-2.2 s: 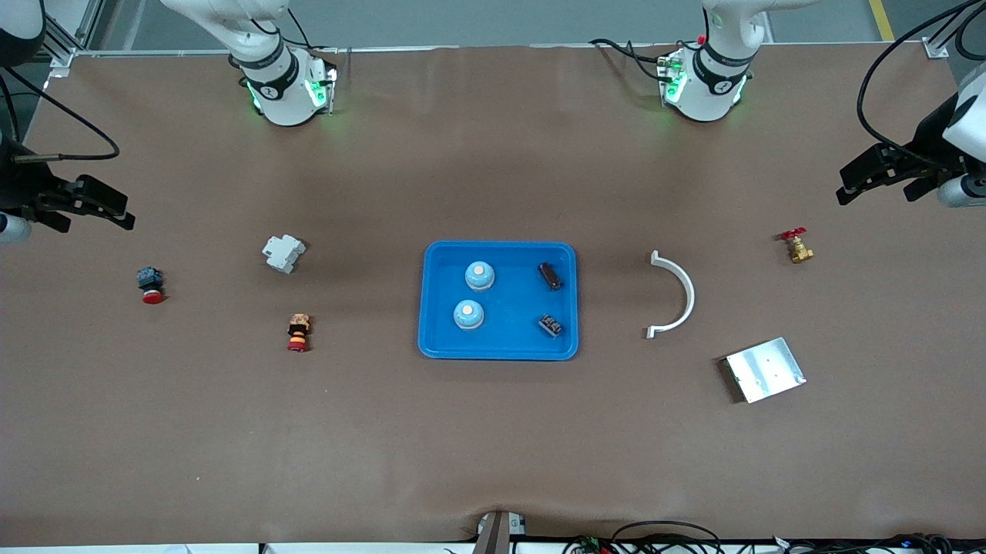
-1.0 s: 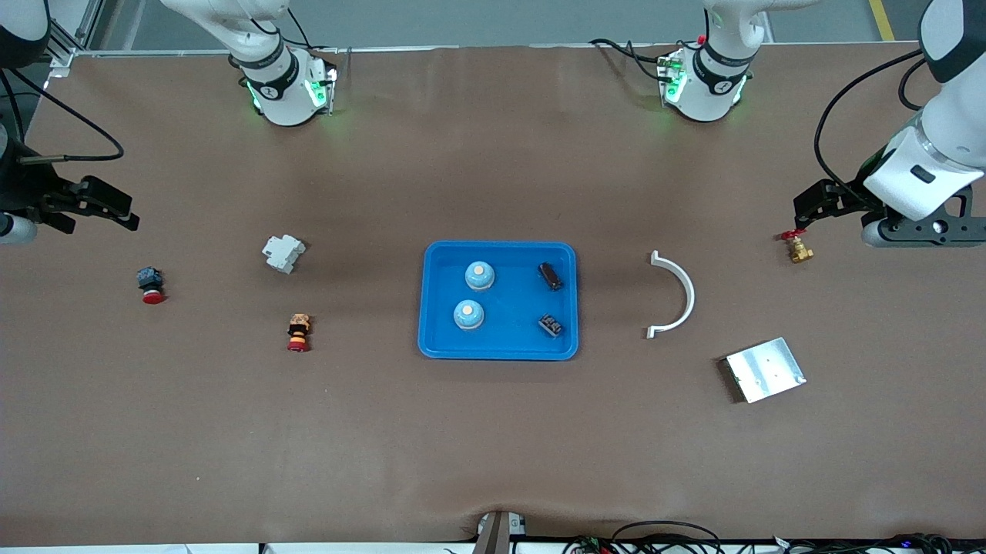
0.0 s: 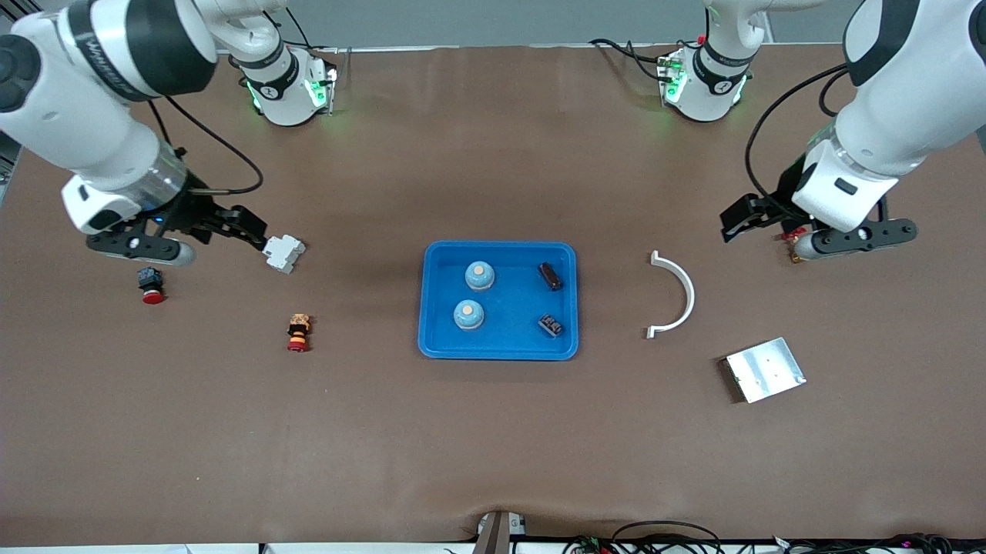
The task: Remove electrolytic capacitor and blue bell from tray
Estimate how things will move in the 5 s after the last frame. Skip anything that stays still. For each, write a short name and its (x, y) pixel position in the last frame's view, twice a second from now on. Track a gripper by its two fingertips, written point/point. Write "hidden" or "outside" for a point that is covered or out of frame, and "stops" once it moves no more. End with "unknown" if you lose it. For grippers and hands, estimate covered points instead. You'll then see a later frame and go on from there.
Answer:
robot's left gripper: (727, 240)/(781, 232) (631, 252)/(676, 233) (573, 283)/(609, 256) (545, 287)/(574, 258) (537, 291)/(565, 262) (534, 302)/(560, 273) (534, 305)/(558, 275) (531, 301)/(554, 271) (529, 293)/(553, 264) (530, 293)/(553, 264) (536, 285)/(544, 275)
robot's right gripper: (210, 239)/(260, 245) (282, 247)/(328, 259) (319, 246)/(364, 258) (353, 243)/(396, 259) (368, 243)/(410, 260) (385, 242)/(425, 259) (413, 245)/(450, 263) (440, 252)/(475, 272) (454, 256)/(487, 276) (460, 257)/(493, 277) (461, 260)/(493, 280)

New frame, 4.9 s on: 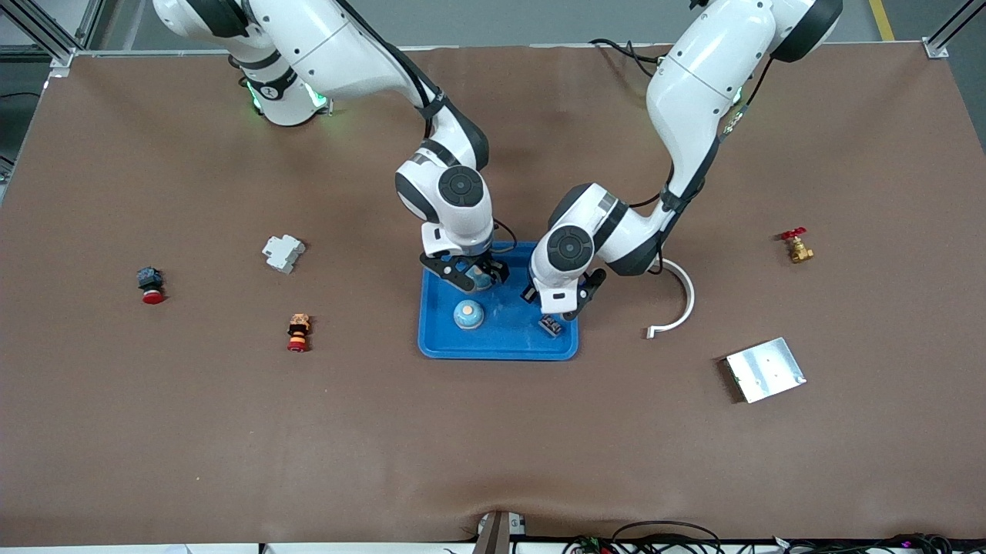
light blue bell: (479, 275) (479, 275) (472, 274) (440, 277) (382, 270) (325, 252) (273, 231) (228, 212) (198, 202) (179, 200) (184, 212)
robot's left gripper: (535, 286)/(545, 273) (545, 287)/(553, 277) (582, 307)/(591, 296) (619, 294)/(632, 286) (672, 279)/(686, 275) (723, 290)/(738, 289) (708, 294)/(723, 296) stops
robot's right gripper: (462, 260)/(494, 279) (467, 266)/(489, 278) (463, 266)/(485, 279) (428, 268)/(453, 280) (366, 261)/(394, 270) (308, 244)/(337, 251) (262, 223)/(292, 227) (211, 207)/(240, 207) (169, 196)/(197, 194) (165, 196)/(193, 194) (166, 210)/(193, 207)

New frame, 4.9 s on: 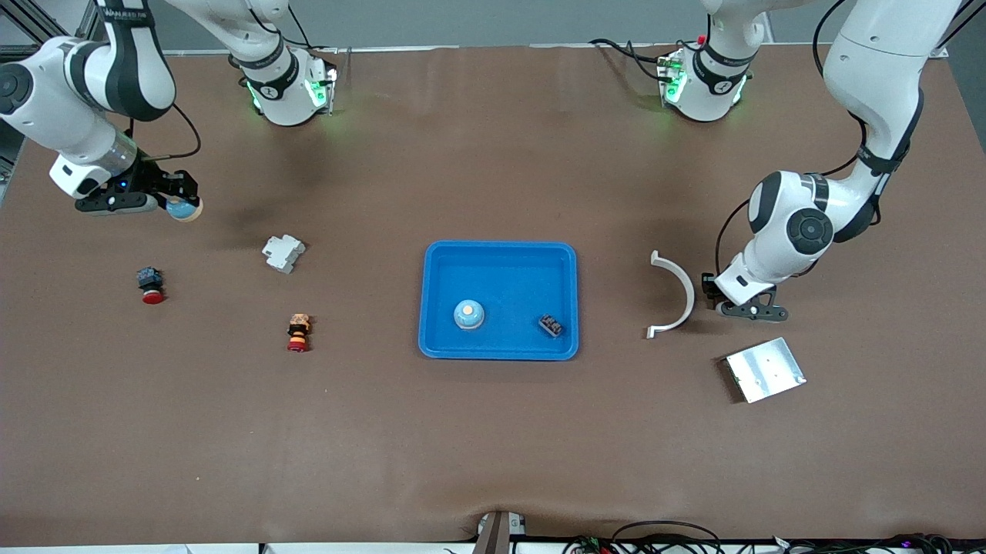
light blue bell: (185, 208) (183, 223) (194, 234) (197, 236) (199, 237) (200, 237) (200, 237) hidden hidden hidden hidden
robot's left gripper: (710, 294)/(725, 296) (705, 293)/(738, 296) (706, 294)/(745, 297) (702, 293)/(744, 293) (669, 306)/(706, 288) (617, 322)/(643, 291) (575, 324)/(598, 291) (562, 335)/(581, 301) (551, 334)/(570, 301) stops
robot's right gripper: (169, 205)/(196, 202) (169, 221)/(195, 217) (179, 231)/(204, 228) (182, 235)/(207, 232) (186, 237)/(210, 234) (177, 237)/(214, 232) (175, 238)/(212, 232) (184, 247)/(222, 242) (187, 251)/(230, 248) (235, 252)/(280, 255) (304, 252)/(347, 261)

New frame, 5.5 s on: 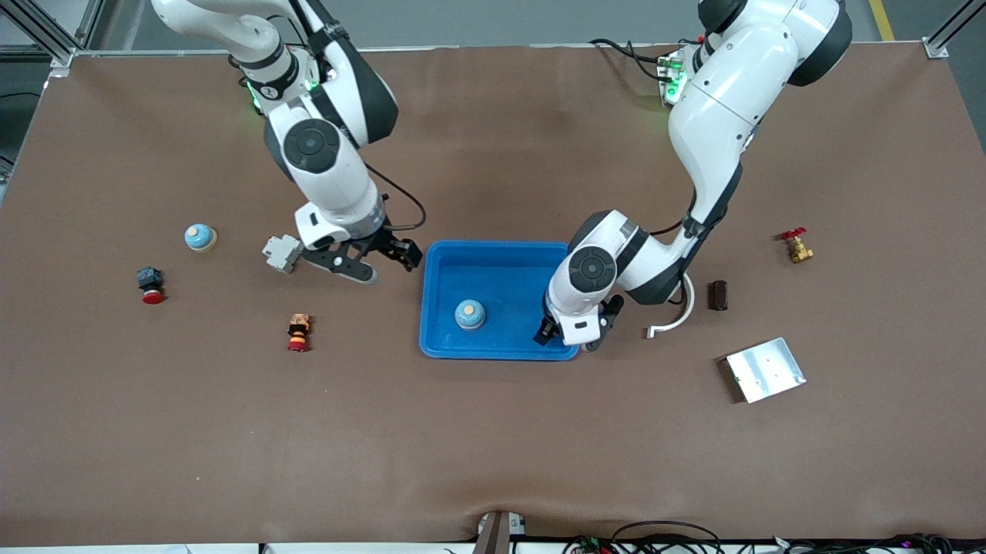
light blue bell: (468, 314) (468, 314) (468, 314) (468, 314) (468, 314) (468, 314) (468, 315) (468, 316) (464, 319) (401, 330) (343, 332)
black capacitor with grey stripe: (550, 325) (550, 325) (552, 328) (574, 340) (596, 339) (615, 316) (626, 302) (632, 295) (633, 287) stops
robot's left gripper: (544, 333)/(563, 300) (549, 330)/(561, 310) (550, 329)/(557, 317) (563, 344)/(570, 331) (594, 339)/(602, 326) (622, 317)/(636, 310) (641, 306)/(656, 306) (650, 310)/(666, 312) (641, 302)/(656, 304) (638, 294)/(653, 296) (640, 291)/(654, 293)
robot's right gripper: (368, 252)/(409, 266) (413, 273)/(452, 289) (433, 291)/(470, 306) (448, 290)/(484, 306) (450, 297)/(486, 312) (451, 305)/(486, 320) (456, 312)/(479, 323) (460, 314)/(484, 325) (451, 313)/(477, 325) (387, 327)/(415, 337) (330, 332)/(358, 338)

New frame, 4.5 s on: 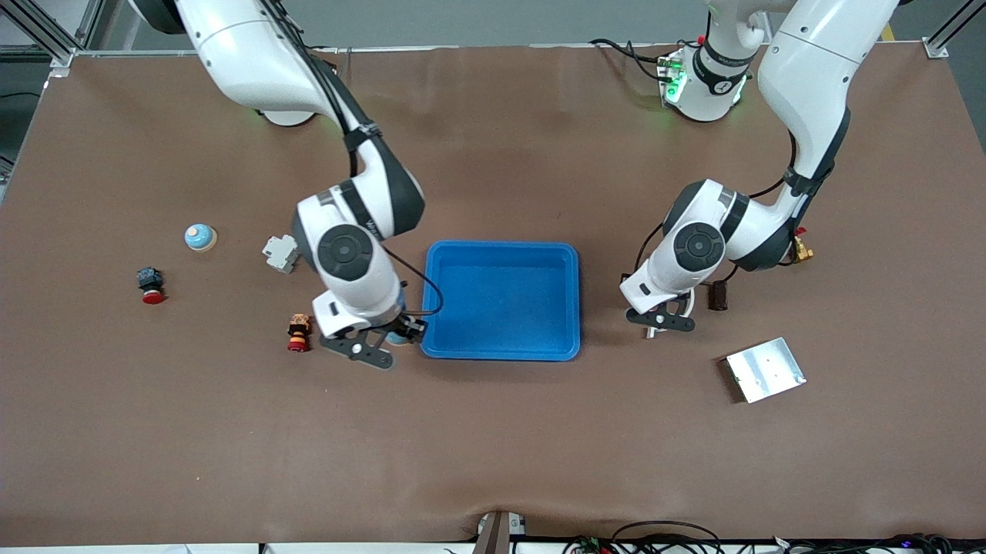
light blue bell: (397, 331) (340, 332) (308, 323) (276, 314) (259, 307) (253, 300) (250, 297) (248, 306) stops
black capacitor with grey stripe: (630, 282) (632, 282) (633, 285) (634, 288) (635, 289) (635, 289) (635, 289) (636, 291) (643, 297) stops
robot's left gripper: (638, 293)/(653, 296) (640, 291)/(655, 293) (640, 294)/(655, 295) (642, 296)/(656, 297) (641, 296)/(656, 297) (641, 296)/(656, 297) (640, 296)/(657, 297) (635, 296)/(667, 297) (638, 302)/(678, 303) (670, 299)/(713, 298) (727, 293)/(774, 289)
robot's right gripper: (383, 328)/(412, 338) (326, 332)/(355, 337) (280, 321)/(308, 324) (257, 315)/(285, 315) (235, 309)/(262, 309) (237, 301)/(263, 302) (235, 299)/(260, 299) (234, 309)/(259, 307) (231, 316)/(257, 311) stops

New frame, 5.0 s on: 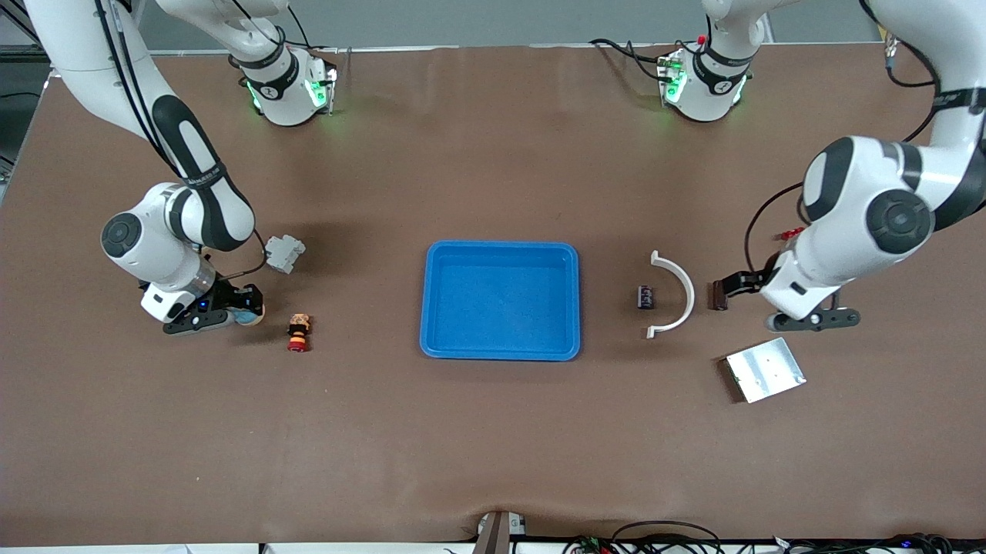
robot's left gripper: (729, 293)/(776, 289) (782, 272)/(832, 270) (804, 251)/(858, 248) (836, 237)/(893, 232) (853, 233)/(913, 228) (856, 238)/(916, 232) stops
robot's right gripper: (233, 317)/(259, 312) (229, 317)/(261, 310) (226, 317)/(263, 309) (227, 317)/(265, 308) (220, 322)/(259, 313) (210, 319)/(250, 316) (184, 304)/(225, 305) (145, 287)/(192, 292) (116, 278)/(170, 284) (96, 269)/(152, 275) (71, 271)/(131, 277)

